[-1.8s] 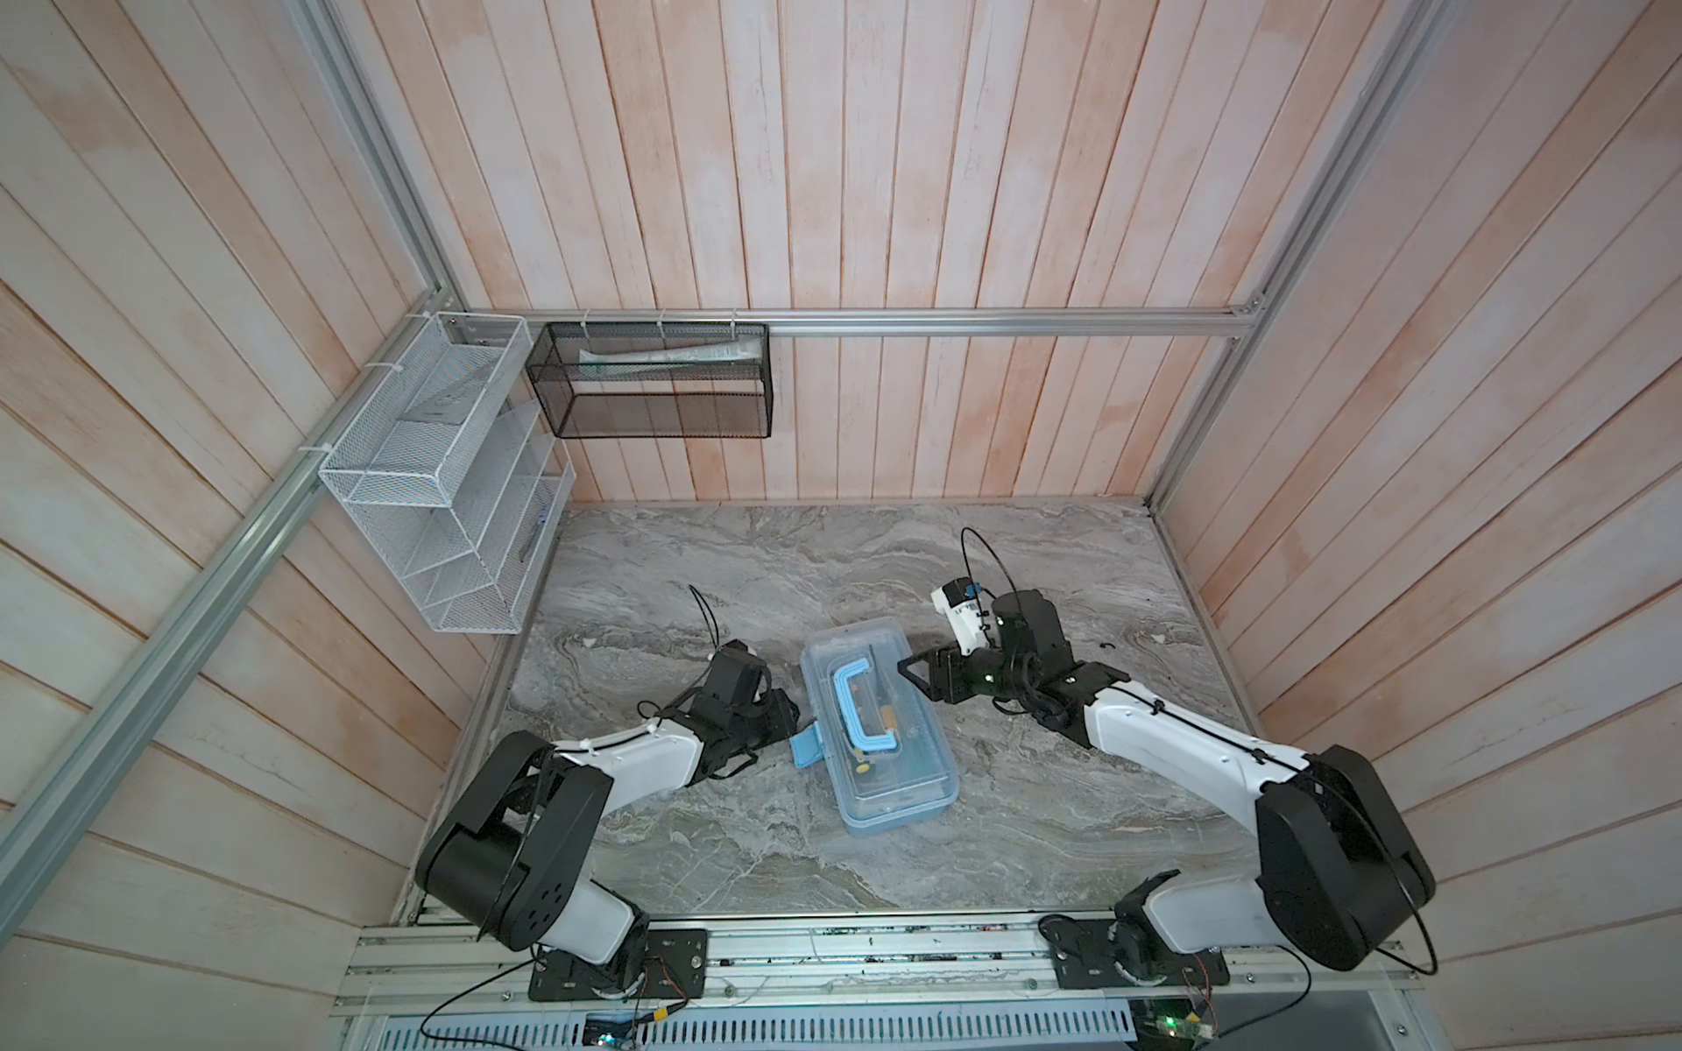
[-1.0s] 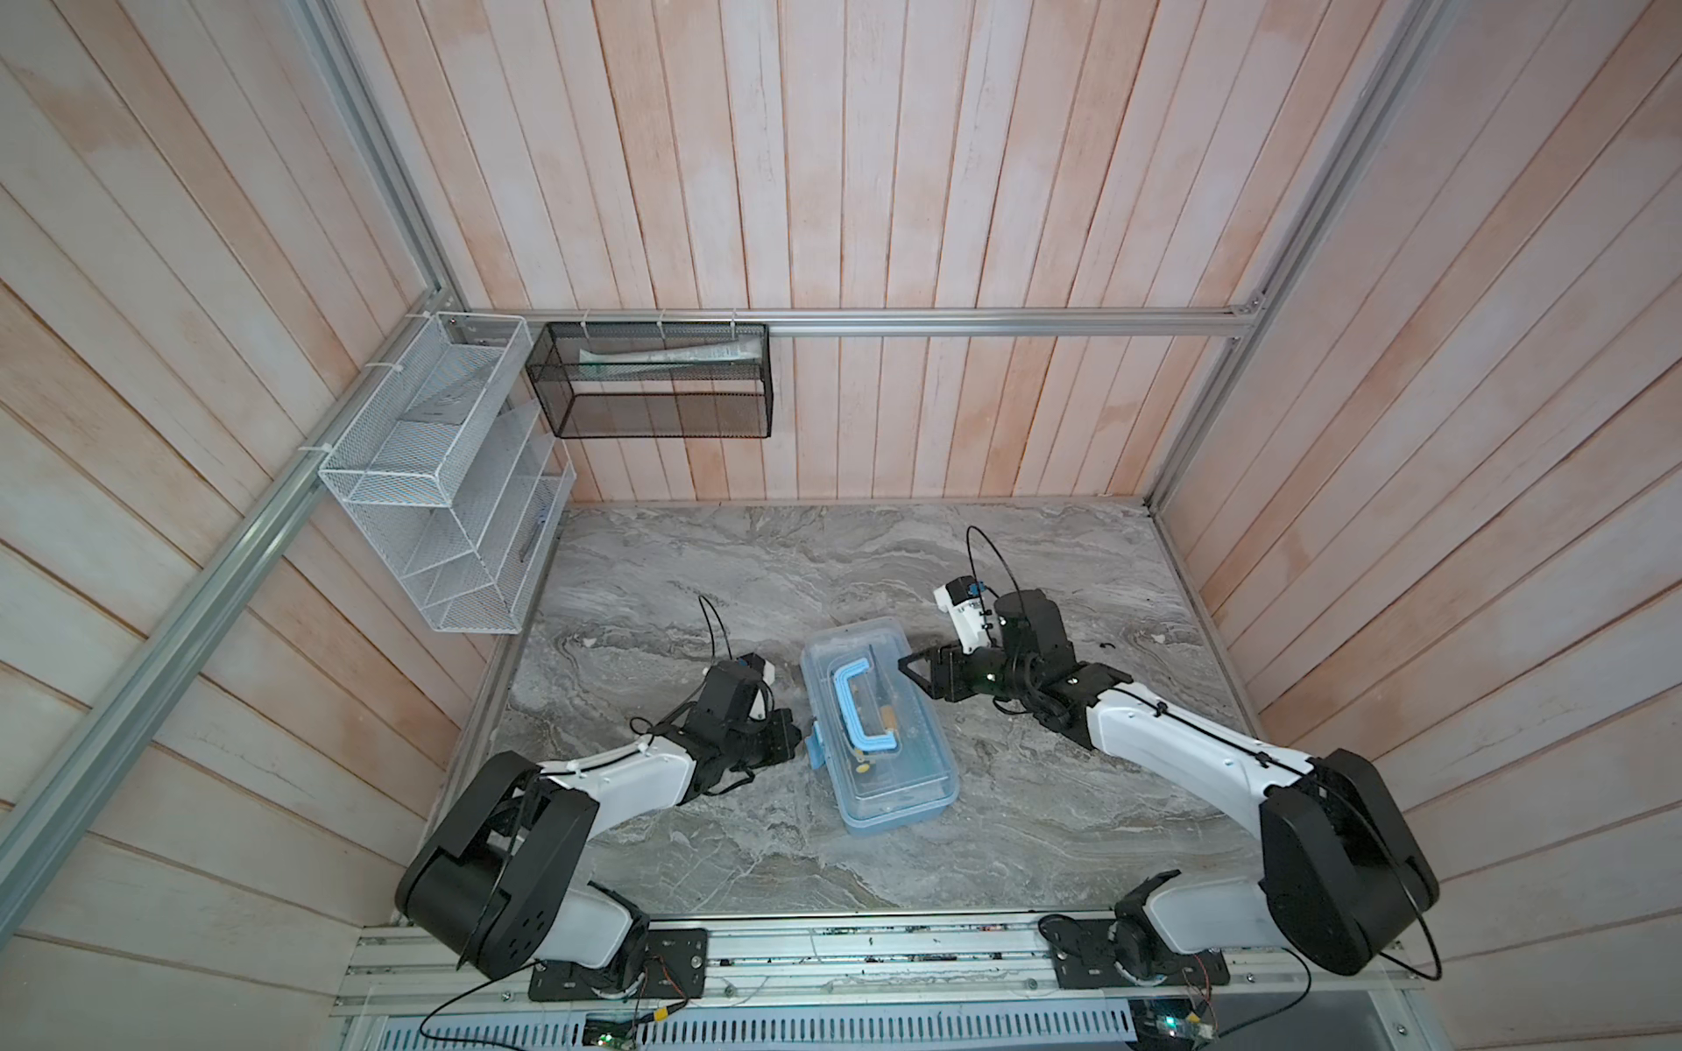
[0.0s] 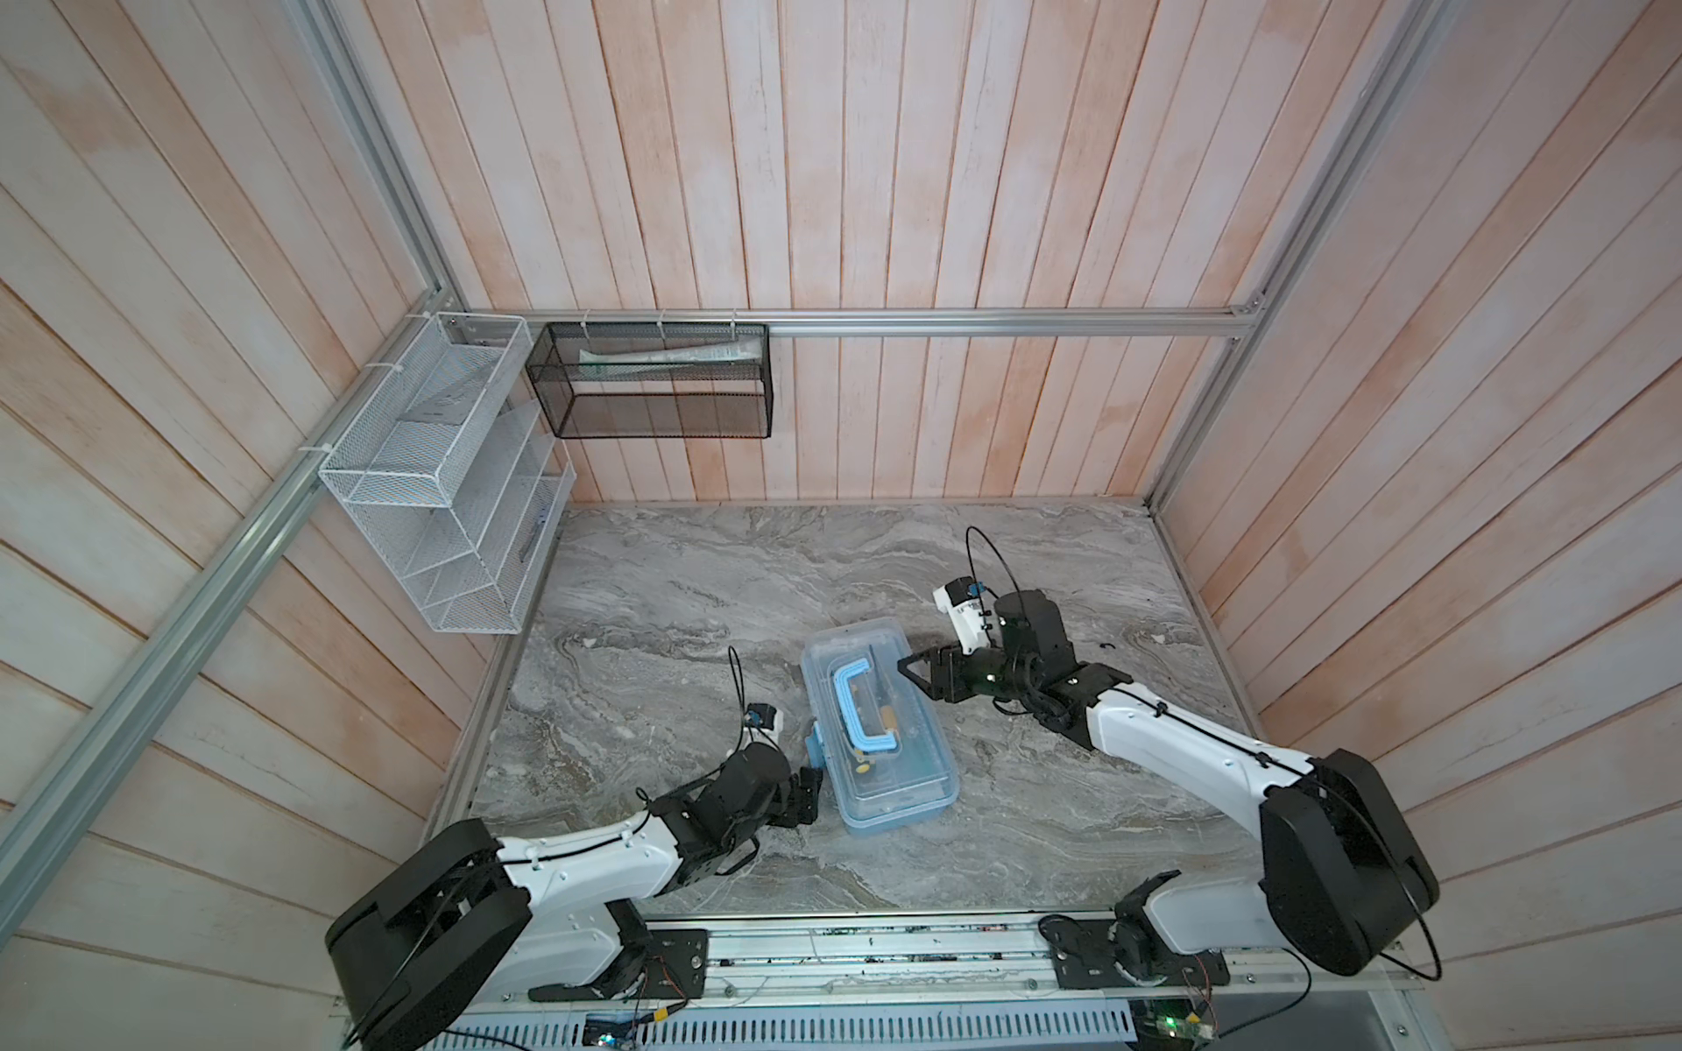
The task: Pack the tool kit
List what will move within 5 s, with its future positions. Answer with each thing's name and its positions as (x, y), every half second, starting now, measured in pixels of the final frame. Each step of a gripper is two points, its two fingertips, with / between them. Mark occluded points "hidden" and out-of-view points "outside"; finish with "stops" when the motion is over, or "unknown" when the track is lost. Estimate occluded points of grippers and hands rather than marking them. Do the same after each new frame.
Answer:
robot's left gripper: (767, 769)/(820, 775) (787, 747)/(840, 755) (755, 751)/(810, 751) (777, 738)/(821, 729) (794, 731)/(823, 721) (811, 720)/(832, 712) (827, 721)/(842, 716) (827, 722)/(841, 717) (826, 724)/(840, 719) (822, 735)/(836, 730) (823, 739)/(836, 734)

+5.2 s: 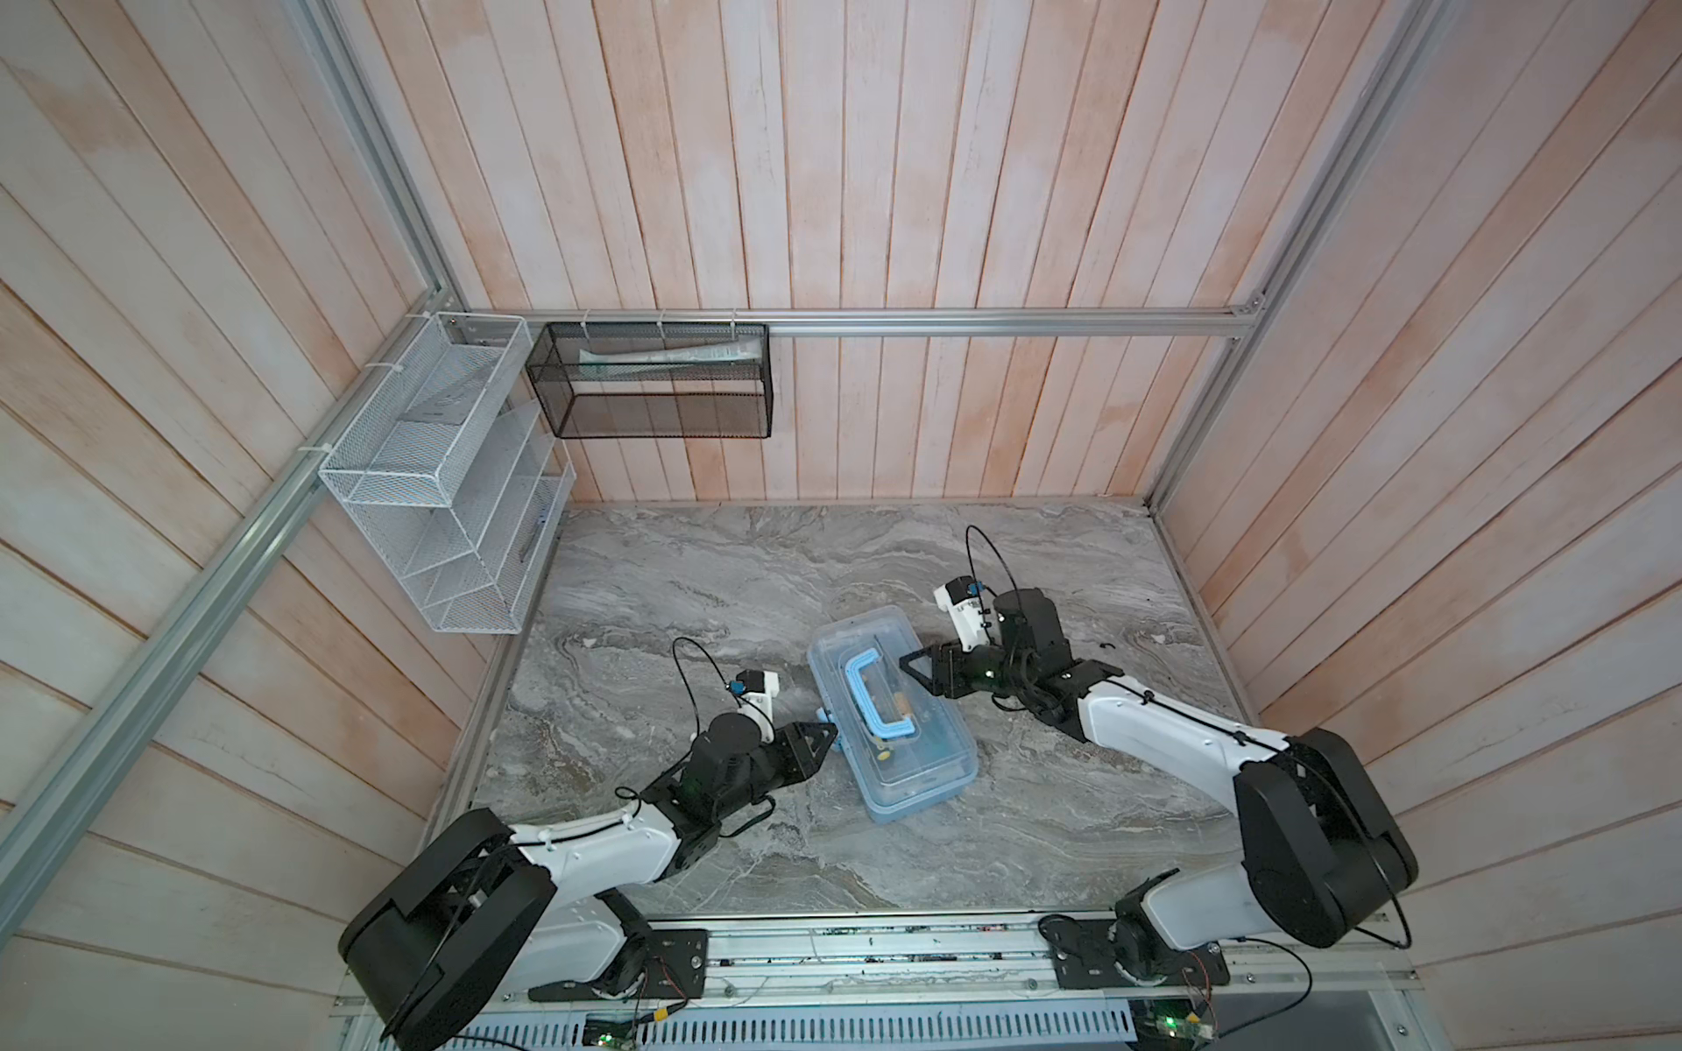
robot's left gripper: (823, 733)/(836, 729) (826, 731)/(831, 729) (827, 732)/(832, 731) (831, 727)/(836, 725) (837, 723)/(842, 722) (829, 720)/(846, 715) (828, 734)/(845, 729) (782, 793)/(801, 788) (779, 784)/(831, 782) (789, 771)/(847, 776) (770, 748)/(831, 747)

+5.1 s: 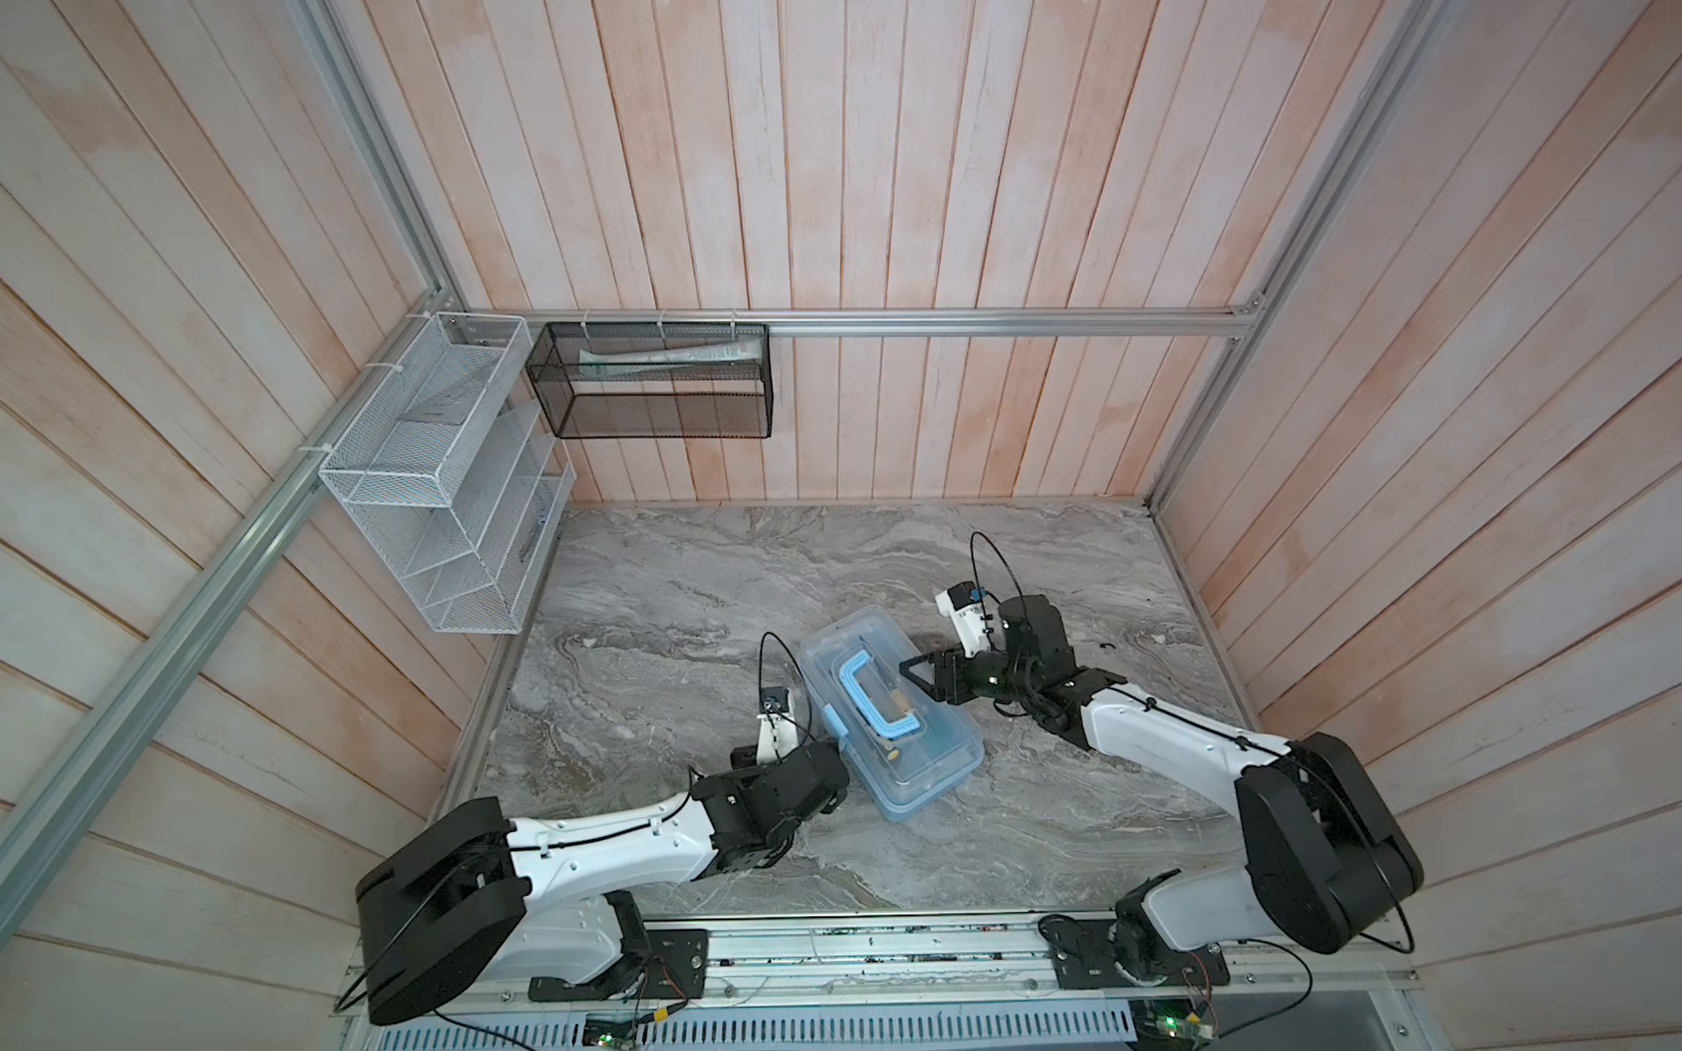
robot's left gripper: (768, 746)/(830, 743) (776, 749)/(826, 741) (772, 741)/(815, 731) (778, 733)/(813, 720) (792, 735)/(819, 723) (796, 743)/(811, 736) stops
robot's right gripper: (901, 670)/(920, 664) (912, 698)/(932, 693) (911, 717)/(932, 712) (904, 706)/(926, 702) (893, 702)/(915, 696) stops

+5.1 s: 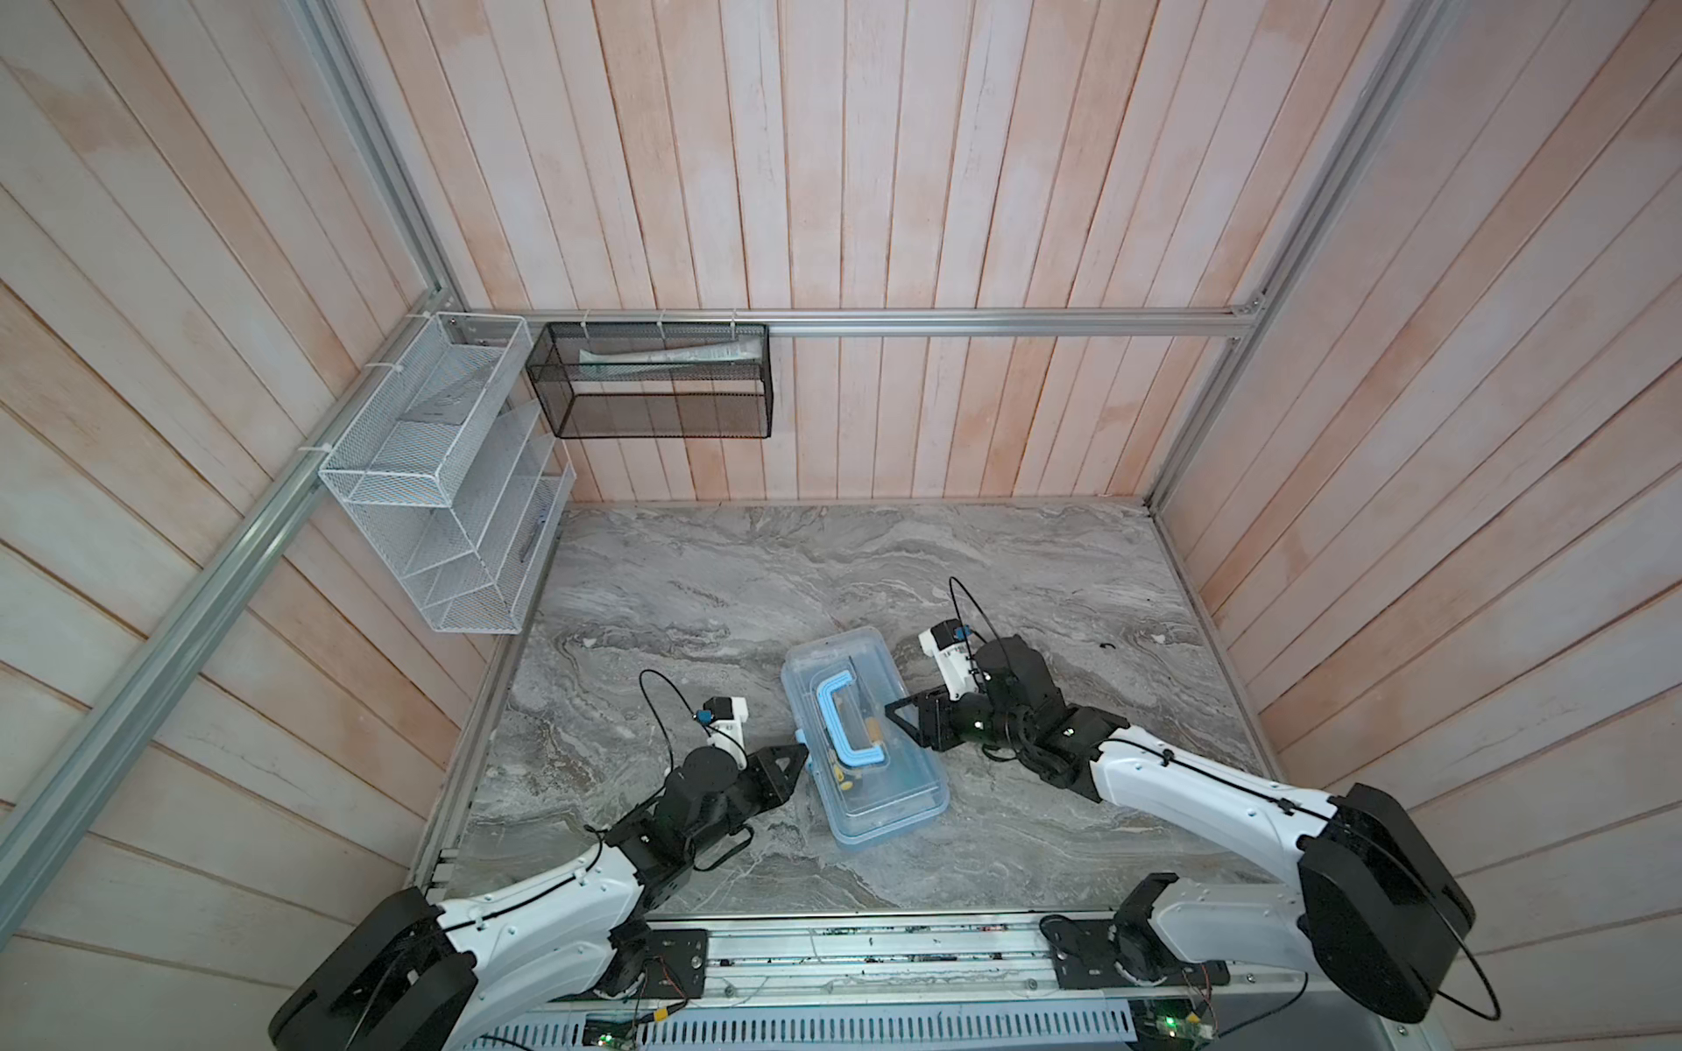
robot's left gripper: (801, 754)/(808, 751) (793, 755)/(811, 748) (787, 765)/(803, 759) (755, 806)/(782, 798) (761, 794)/(814, 791) (749, 783)/(805, 777) (745, 780)/(794, 770) (766, 778)/(800, 765) (781, 762)/(803, 751) (794, 755)/(806, 749) (782, 737)/(792, 730)

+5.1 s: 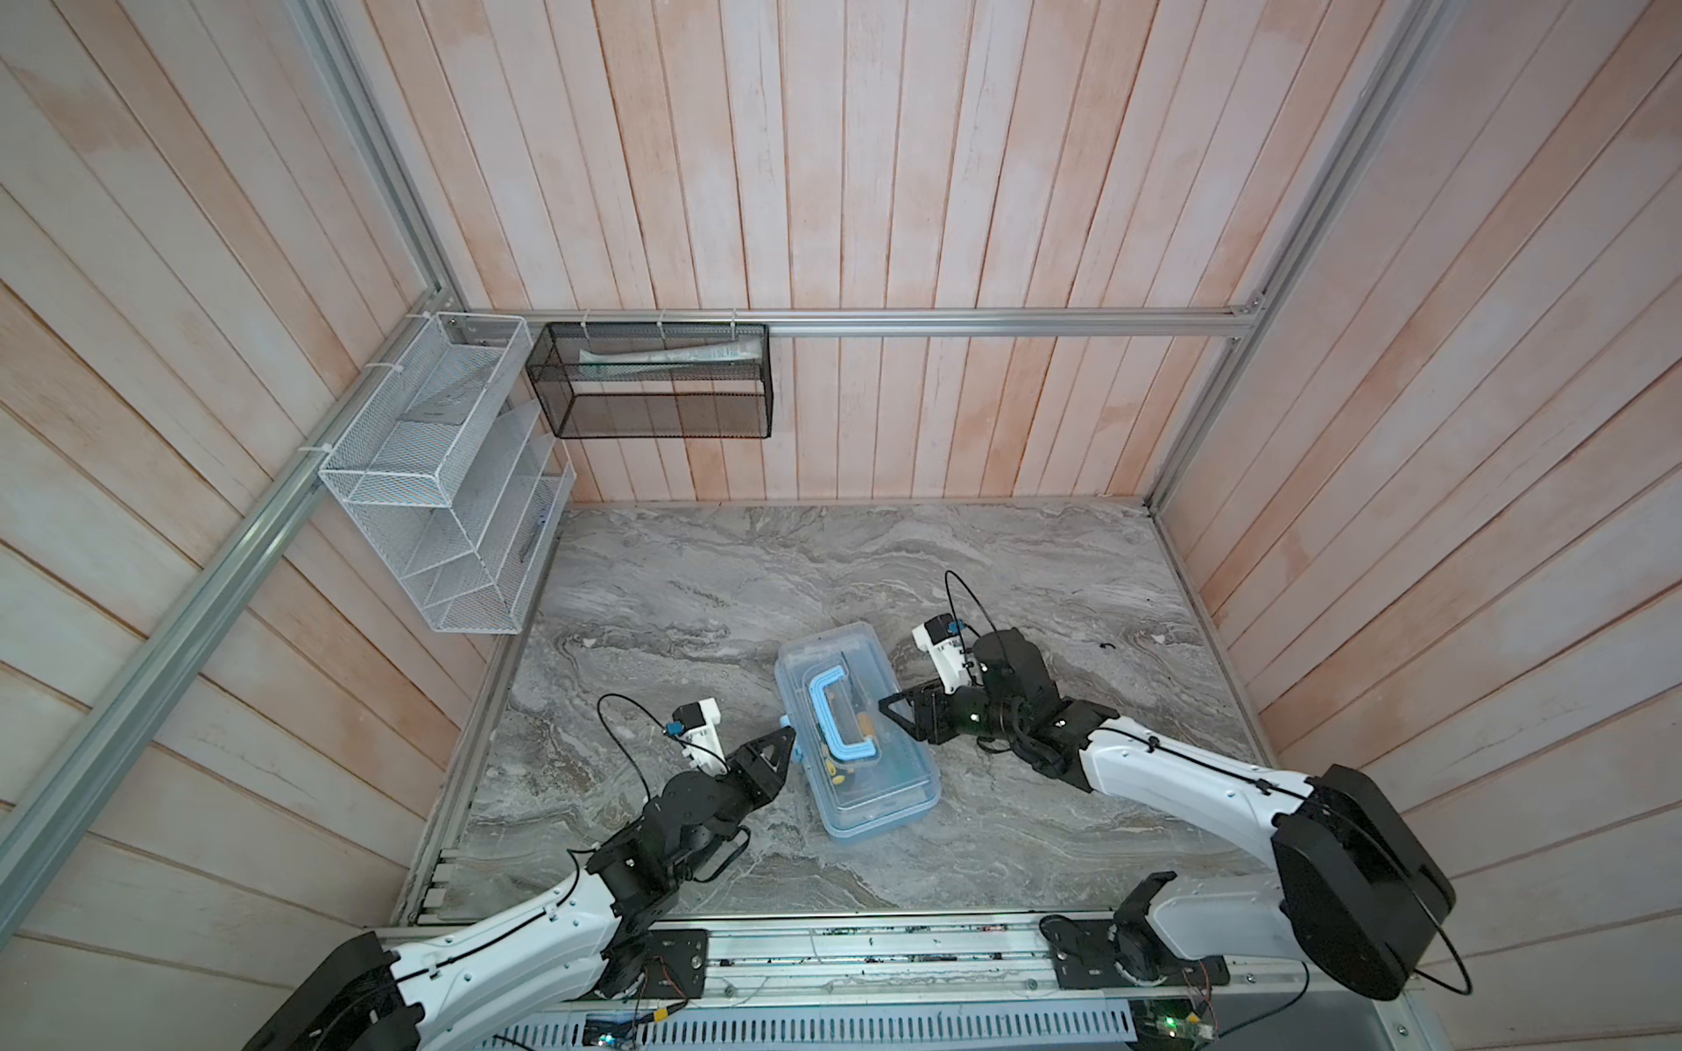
robot's left gripper: (782, 737)/(792, 730) (784, 740)/(793, 735) (785, 743)/(794, 737) (787, 742)/(795, 738) (787, 740)/(794, 735) (791, 746)/(799, 742) (791, 742)/(798, 738) (764, 748)/(771, 744) (786, 756)/(792, 753) (788, 748)/(795, 746) (588, 674)/(655, 646)
robot's right gripper: (880, 707)/(899, 700) (880, 707)/(899, 699) (880, 707)/(899, 700) (881, 707)/(899, 700) (881, 707)/(899, 700) (881, 707)/(899, 700) (881, 706)/(899, 700) (881, 706)/(899, 699) (881, 706)/(900, 699) (882, 703)/(901, 697) (1070, 617)/(1106, 626)

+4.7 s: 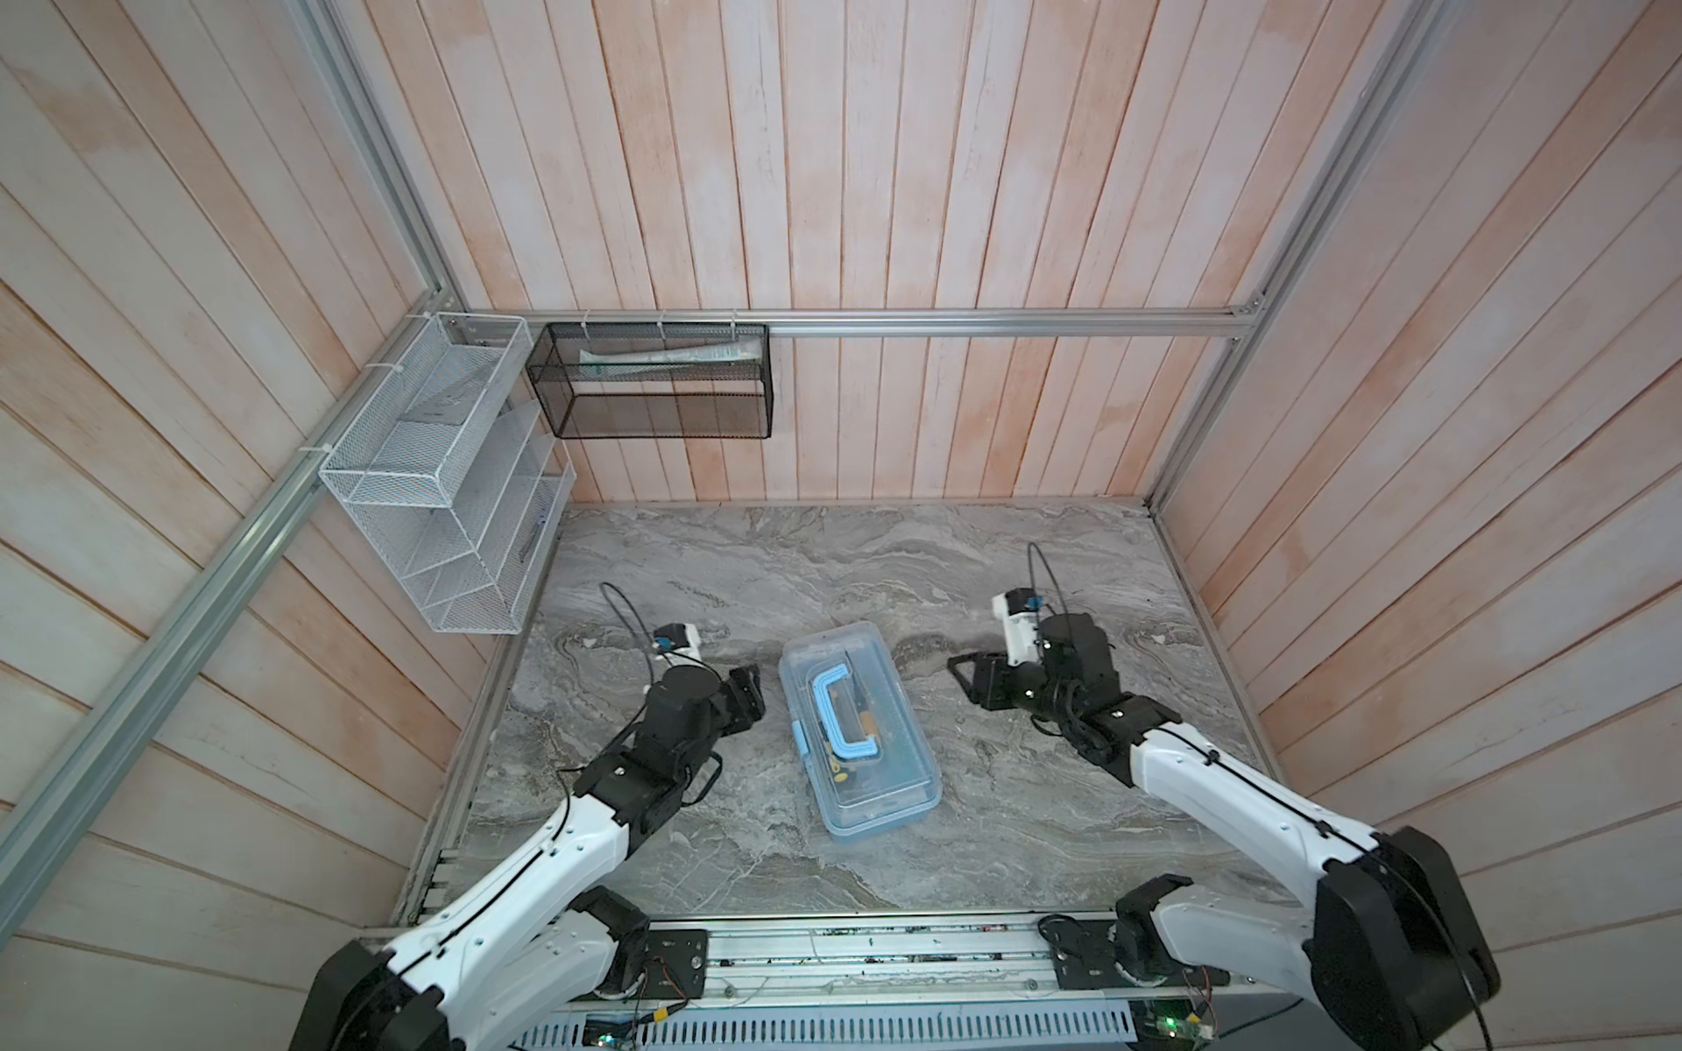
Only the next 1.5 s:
robot's left gripper: (711, 684)/(757, 670) (560, 692)/(626, 663) (592, 645)/(659, 635) (612, 638)/(675, 632)
robot's right gripper: (948, 663)/(973, 662) (1097, 639)/(1139, 650) (1091, 656)/(1142, 667) (1090, 635)/(1156, 651)

